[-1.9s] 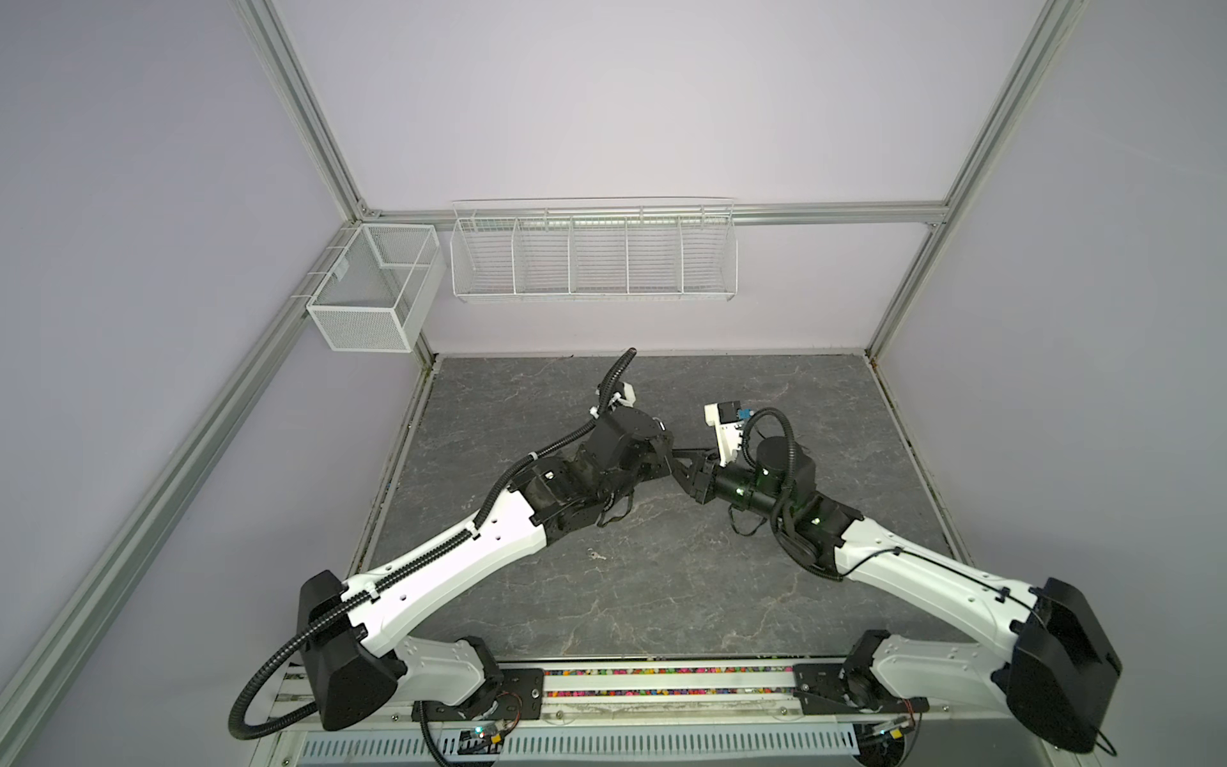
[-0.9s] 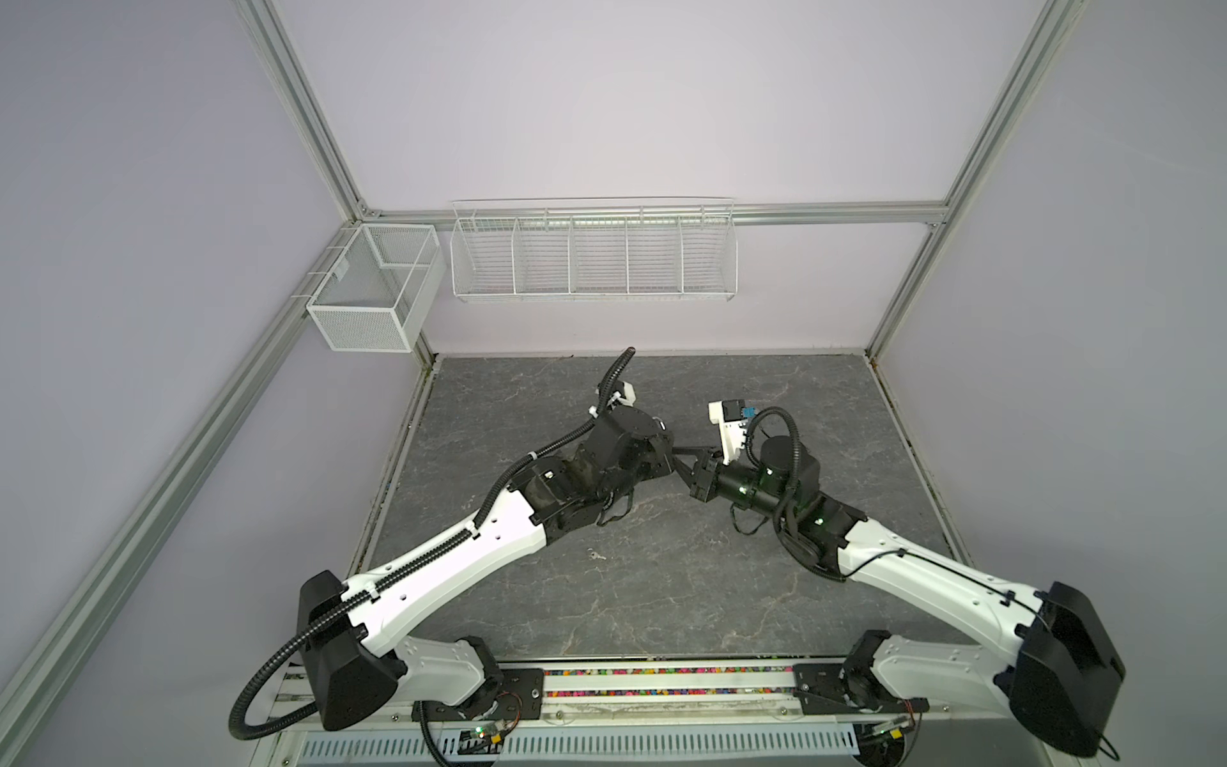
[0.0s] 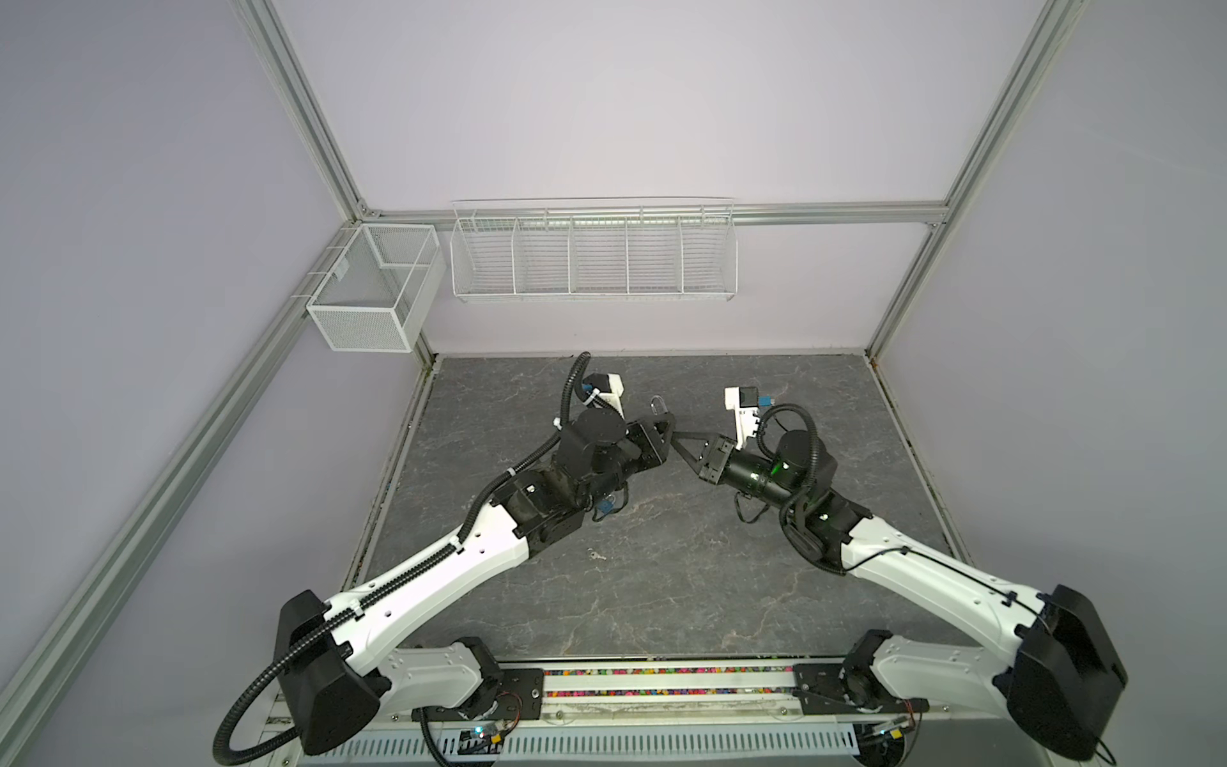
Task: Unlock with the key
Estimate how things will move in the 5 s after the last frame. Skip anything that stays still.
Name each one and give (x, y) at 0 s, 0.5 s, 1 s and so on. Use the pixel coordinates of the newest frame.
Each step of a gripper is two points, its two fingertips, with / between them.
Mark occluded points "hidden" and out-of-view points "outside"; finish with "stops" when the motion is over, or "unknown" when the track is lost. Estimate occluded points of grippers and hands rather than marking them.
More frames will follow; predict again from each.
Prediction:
black padlock: (661, 418) (660, 418) (652, 426) (642, 472) (646, 477) (648, 479) (648, 479) (646, 479) (644, 477) (635, 456) hidden
robot's left gripper: (660, 426)/(673, 421) (657, 427)/(670, 422) (646, 433)/(660, 430) (632, 477)/(647, 481) (636, 484)/(649, 492) (638, 479)/(651, 489) (636, 481)/(649, 490) (634, 479)/(647, 488) (633, 477)/(646, 486) (615, 456)/(630, 461) (562, 468)/(577, 468)
robot's right gripper: (668, 436)/(668, 436) (666, 438)/(667, 438) (667, 454)/(675, 452) (669, 448)/(696, 440) (647, 459)/(678, 449) (648, 457)/(680, 446) (653, 460)/(686, 447) (657, 461)/(690, 448) (662, 470)/(694, 458) (674, 474)/(707, 464) (663, 494)/(696, 488)

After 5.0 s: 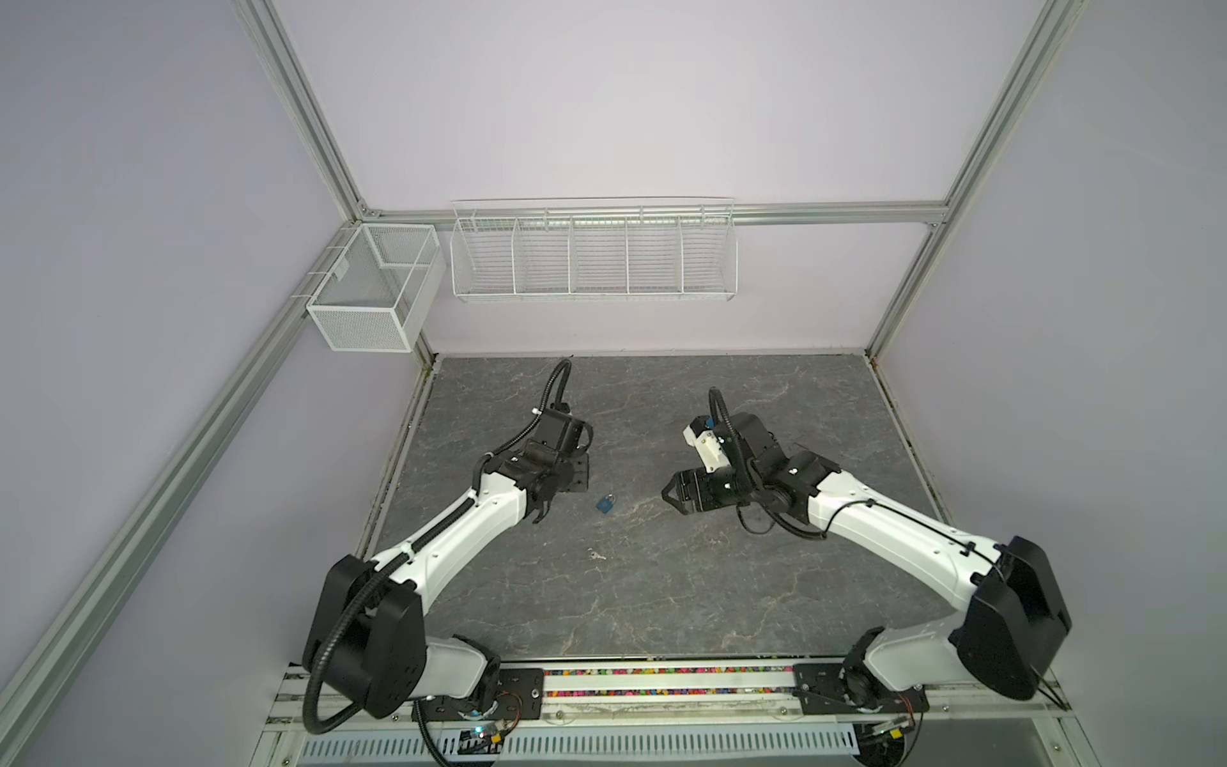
robot's left gripper: (562, 468)/(577, 468) (560, 479)/(573, 479) (558, 491)/(572, 490) (558, 494)/(572, 492) (549, 492)/(572, 488) (542, 475)/(567, 469) (526, 488)/(553, 480) (518, 495)/(545, 485) (508, 494)/(534, 482) stops
robot's right gripper: (663, 495)/(696, 488) (655, 499)/(687, 494) (653, 501)/(685, 496) (647, 502)/(680, 497) (641, 504)/(673, 498) (618, 529)/(650, 518) (582, 556)/(612, 540) (562, 555)/(591, 537) (550, 567)/(578, 546) (556, 578)/(585, 555) (591, 593)/(619, 569)

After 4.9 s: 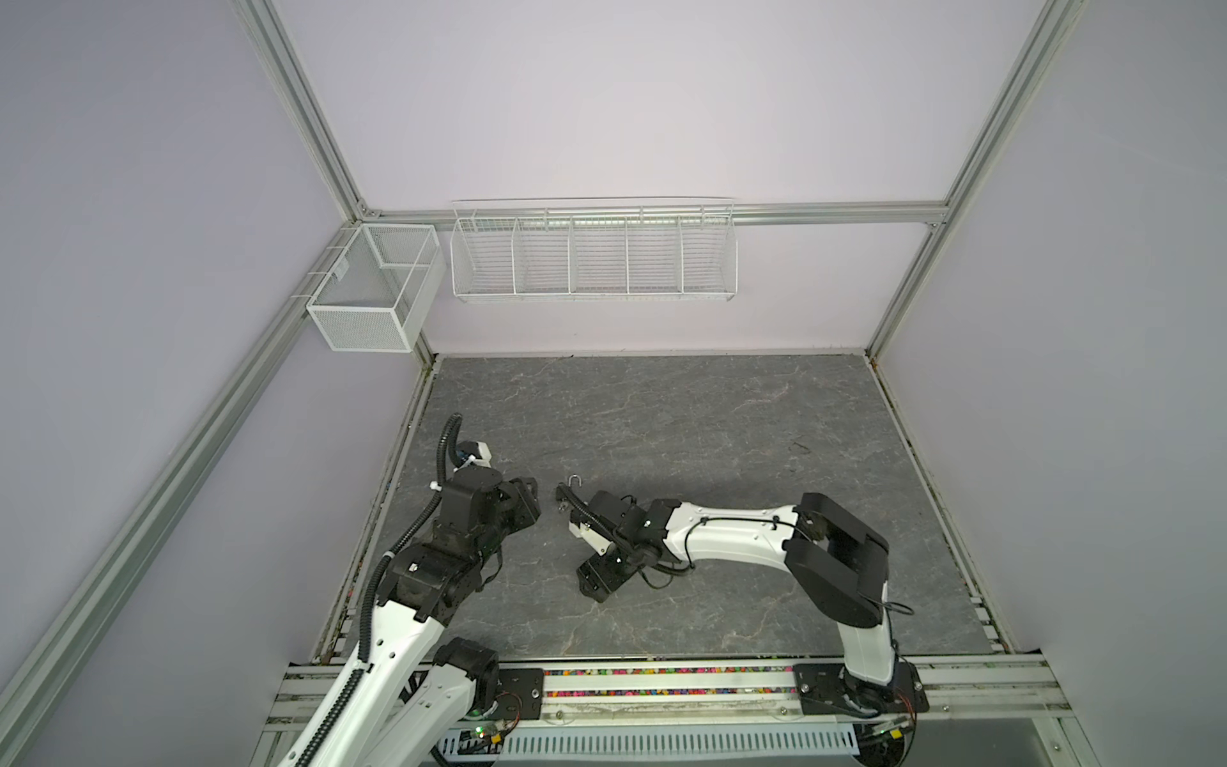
robot's right gripper: (583, 592)/(611, 567) (587, 593)/(616, 569) (579, 588)/(608, 565) (568, 569)/(599, 548) (584, 564)/(604, 548) (594, 560)/(604, 553) (597, 558)/(601, 554) (594, 559)/(598, 555) (597, 557)/(599, 555) (604, 550)/(606, 549) (617, 527)/(619, 525)

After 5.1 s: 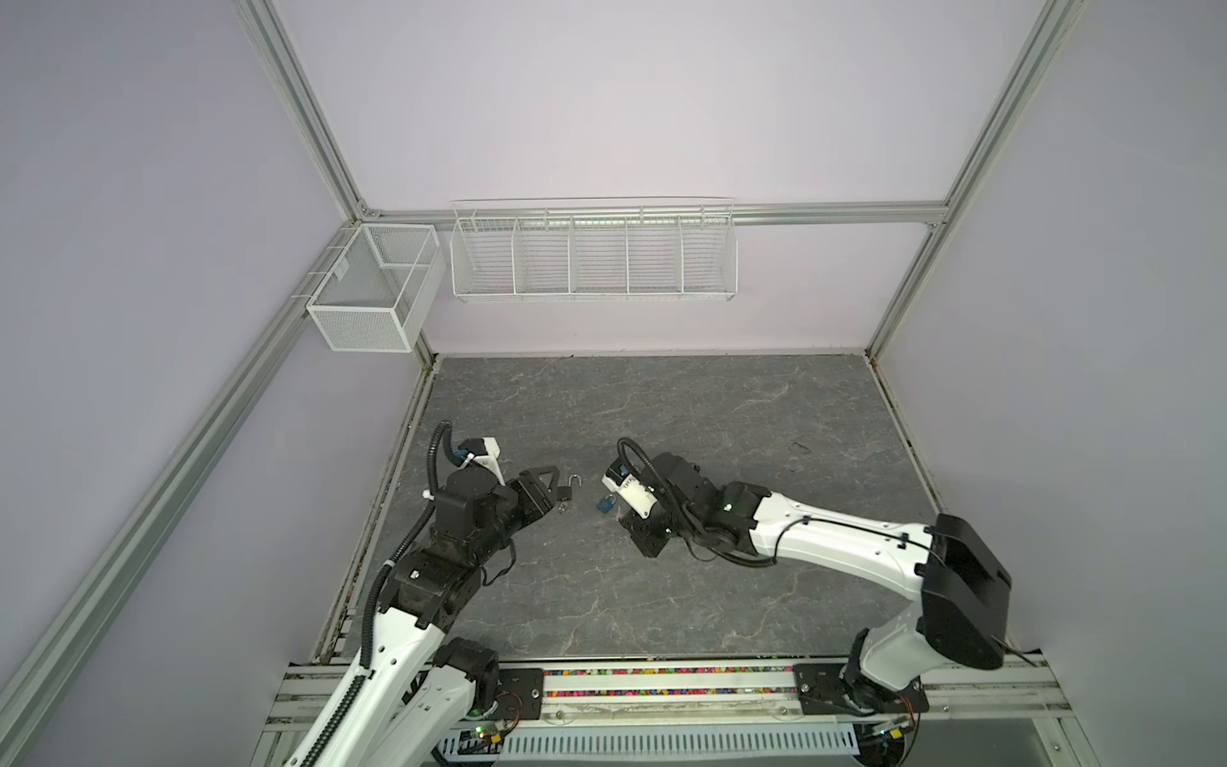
small silver key: hidden hidden hidden hidden hidden hidden (628, 465) (642, 442) (653, 429) (660, 422) (660, 422)
robot's left gripper: (534, 484)/(556, 470) (584, 483)/(604, 474) (617, 480)/(635, 474) (635, 475)/(647, 471) (636, 478)/(639, 477) (635, 476)/(637, 476) (629, 449)/(631, 449) (650, 412)/(652, 412) (662, 405)/(664, 406) stops
robot's right gripper: (622, 523)/(624, 522) (644, 509)/(645, 506) (645, 502)/(646, 499) (639, 499)/(640, 497) (639, 499)/(640, 497) (639, 501)/(643, 492) (653, 497)/(673, 465) (670, 448)/(678, 439) (660, 430)/(661, 425) stops

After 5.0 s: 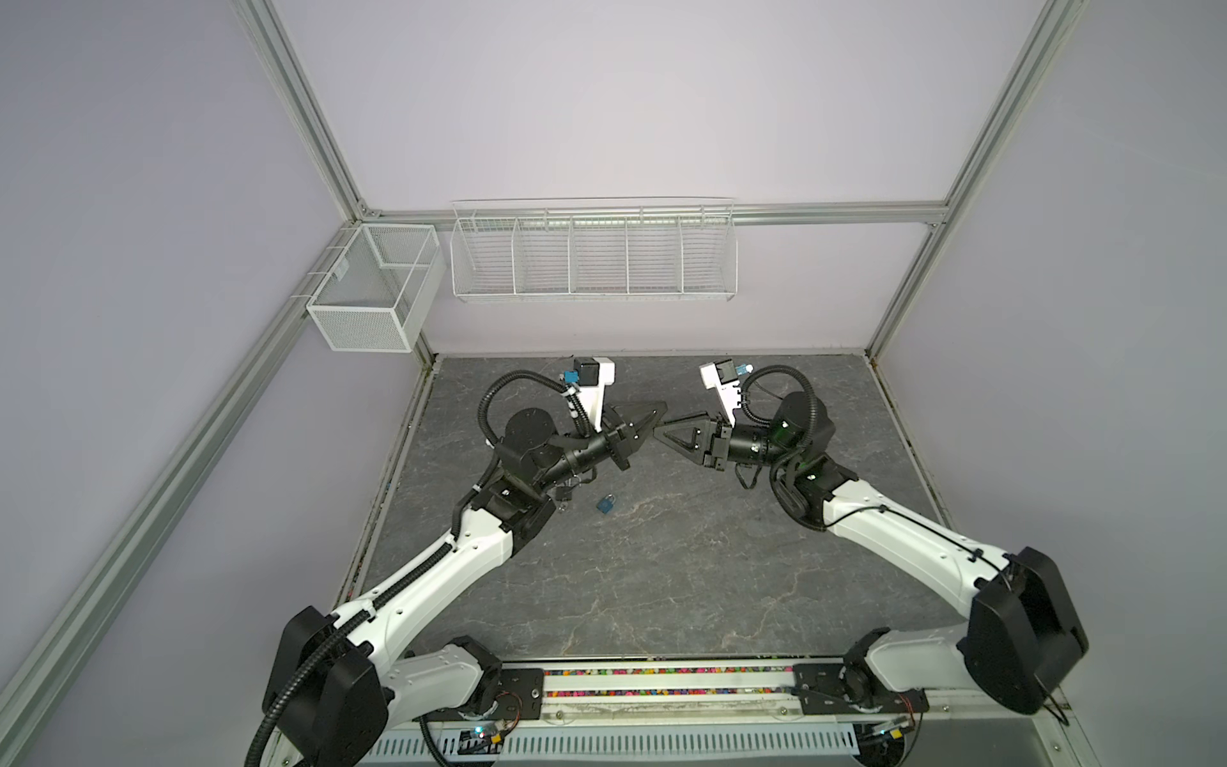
small silver key: (660, 422) (660, 422) (660, 422) (660, 423) (658, 426) (670, 430) (681, 461) (684, 489) stops
robot's left gripper: (663, 405)/(665, 407) (663, 405)/(664, 406) (663, 405)/(665, 406) (665, 409)/(666, 410) (664, 409)/(666, 411) (641, 406)/(659, 417) (595, 452)/(624, 454) (593, 486)/(627, 488) (588, 504)/(621, 506) (595, 501)/(625, 504) (601, 506)/(627, 509)
robot's right gripper: (653, 432)/(653, 429) (655, 433)/(655, 430) (655, 432)/(656, 430) (655, 432)/(656, 430) (656, 432)/(656, 431) (667, 431)/(668, 431) (683, 477)/(685, 477) (682, 509)/(683, 509) stops

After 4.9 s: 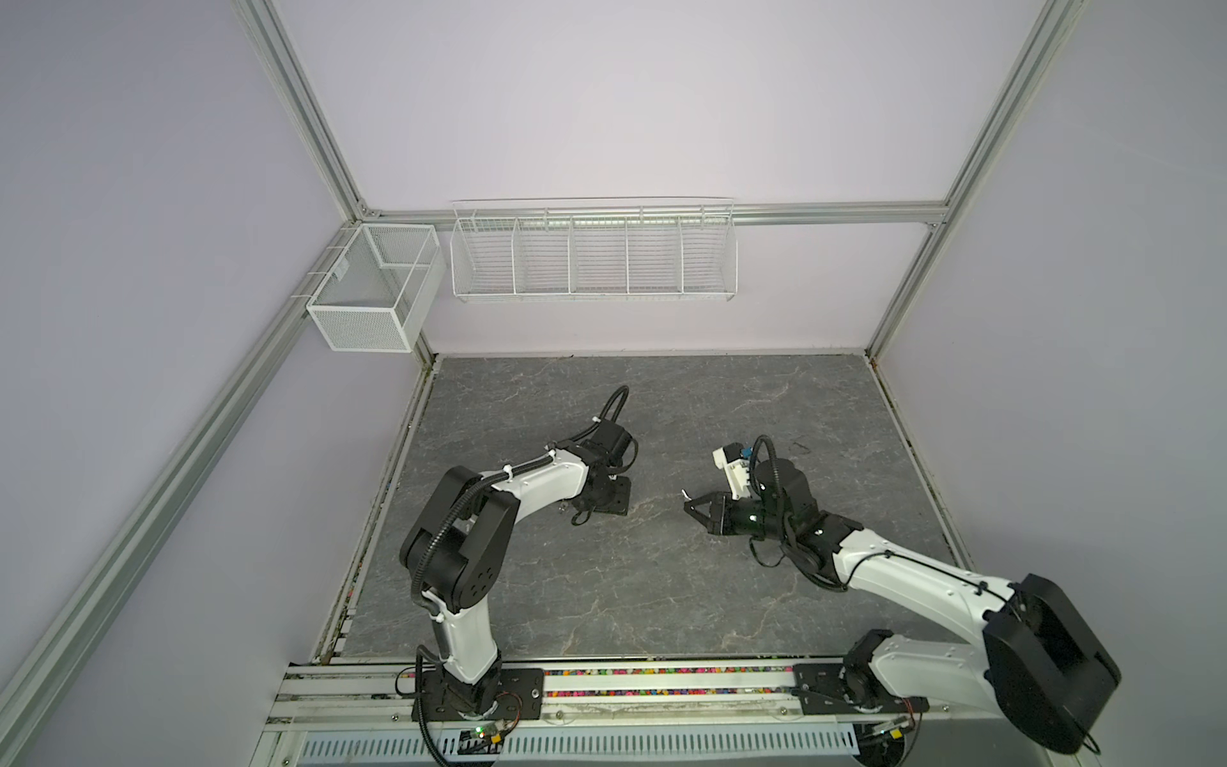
small silver key: (684, 495) (683, 493) (682, 491) (681, 489) (687, 487) (688, 488) (698, 488) (708, 476) (679, 482) (659, 481) hidden
robot's left gripper: (600, 505)/(626, 507) (600, 506)/(623, 510) (603, 506)/(624, 508) (604, 506)/(623, 508) (603, 507)/(620, 507) (604, 507)/(615, 507) (603, 512)/(614, 512) (625, 481)/(636, 480) (641, 455)/(652, 453) (638, 449)/(649, 447) (631, 448)/(643, 446)
robot's right gripper: (684, 507)/(686, 507) (683, 506)/(684, 506) (682, 504)/(683, 504) (680, 500)/(682, 500) (685, 499)/(686, 499) (687, 500)/(688, 500) (695, 502)/(697, 502) (709, 486)/(711, 486) (677, 500)/(679, 500) (656, 490)/(657, 490) (644, 478)/(646, 478)

